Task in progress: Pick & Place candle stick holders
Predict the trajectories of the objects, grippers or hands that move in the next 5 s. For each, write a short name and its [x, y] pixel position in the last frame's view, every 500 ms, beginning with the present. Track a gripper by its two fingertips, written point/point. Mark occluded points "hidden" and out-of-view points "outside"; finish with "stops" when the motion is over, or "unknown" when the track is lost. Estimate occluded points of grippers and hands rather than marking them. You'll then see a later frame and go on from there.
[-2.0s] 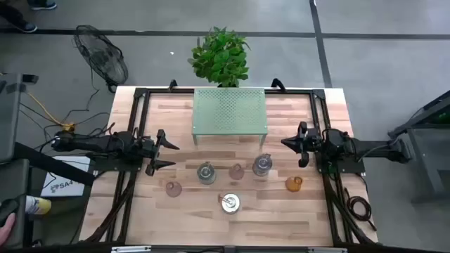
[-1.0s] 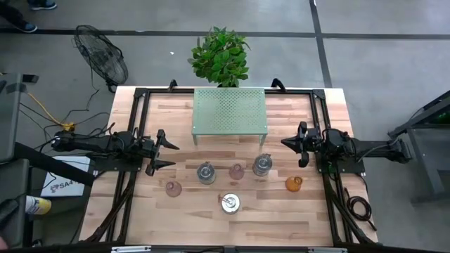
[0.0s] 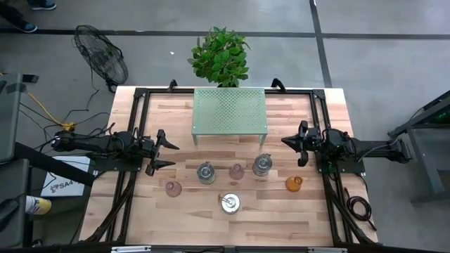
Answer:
robot's right gripper: [281, 139]/[281, 139] [281, 137]/[281, 137] [284, 140]/[284, 140] [282, 137]/[282, 137] [276, 148]/[277, 142] [273, 159]/[272, 148] [273, 159]/[274, 146] [269, 168]/[268, 151] [265, 170]/[263, 154] stops

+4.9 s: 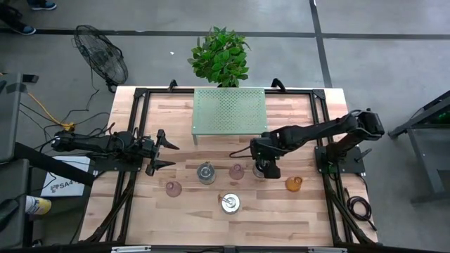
robot's right gripper: [263, 170]/[262, 154] [265, 170]/[264, 155] [266, 175]/[266, 158] [265, 176]/[267, 158] [267, 175]/[269, 158] [266, 167]/[271, 151] [269, 166]/[274, 152] [269, 165]/[275, 154] [270, 164]/[274, 157] [271, 161]/[272, 160] [272, 160]/[272, 160]

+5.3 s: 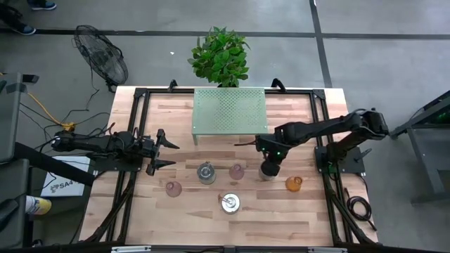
clear glass candle holder: [268, 169] [266, 155] [265, 142] [263, 128] [261, 113] [259, 99] [255, 94] stops
robot's right gripper: [271, 161]/[271, 161] [270, 160]/[270, 160] [270, 134]/[270, 134] [268, 115]/[268, 115] [258, 95]/[258, 95] [267, 90]/[267, 90] [263, 86]/[263, 86] stops

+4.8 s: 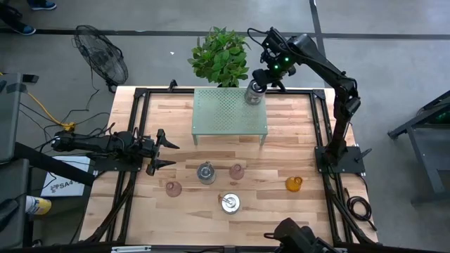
robot's right gripper: [264, 84]/[264, 84] [264, 83]/[264, 83] [264, 83]/[264, 83] [264, 82]/[264, 82] [264, 83]/[264, 83] [265, 84]/[265, 84] [264, 85]/[264, 85] [263, 86]/[263, 86] [262, 86]/[263, 86] [261, 86]/[265, 84] [267, 80]/[271, 78]

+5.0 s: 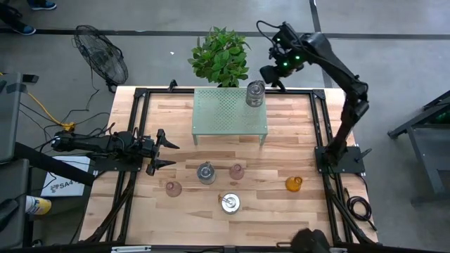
robot's right gripper: [267, 80]/[271, 78] [277, 92]/[280, 88] [268, 126]/[268, 120] [259, 174]/[256, 168] [253, 202]/[249, 197] [244, 220]/[239, 216] [239, 214]/[235, 210] [239, 213]/[234, 209] stops

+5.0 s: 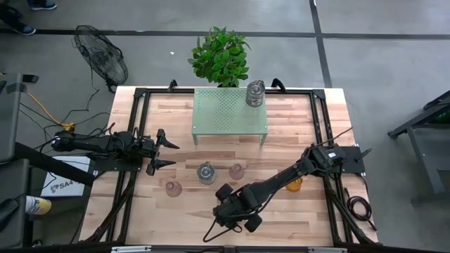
silver-topped glass candle holder: hidden hidden hidden hidden hidden hidden [238, 187] [242, 162] [241, 141] [240, 123] [242, 117]
robot's right gripper: [236, 213]/[233, 211] [236, 215]/[234, 213] [235, 213]/[235, 213] [237, 214]/[237, 214] [238, 211]/[238, 211] [240, 208]/[240, 208] [244, 196]/[244, 196] [247, 170]/[247, 170] [243, 141]/[243, 141] [244, 123]/[244, 123] [246, 118]/[246, 118]

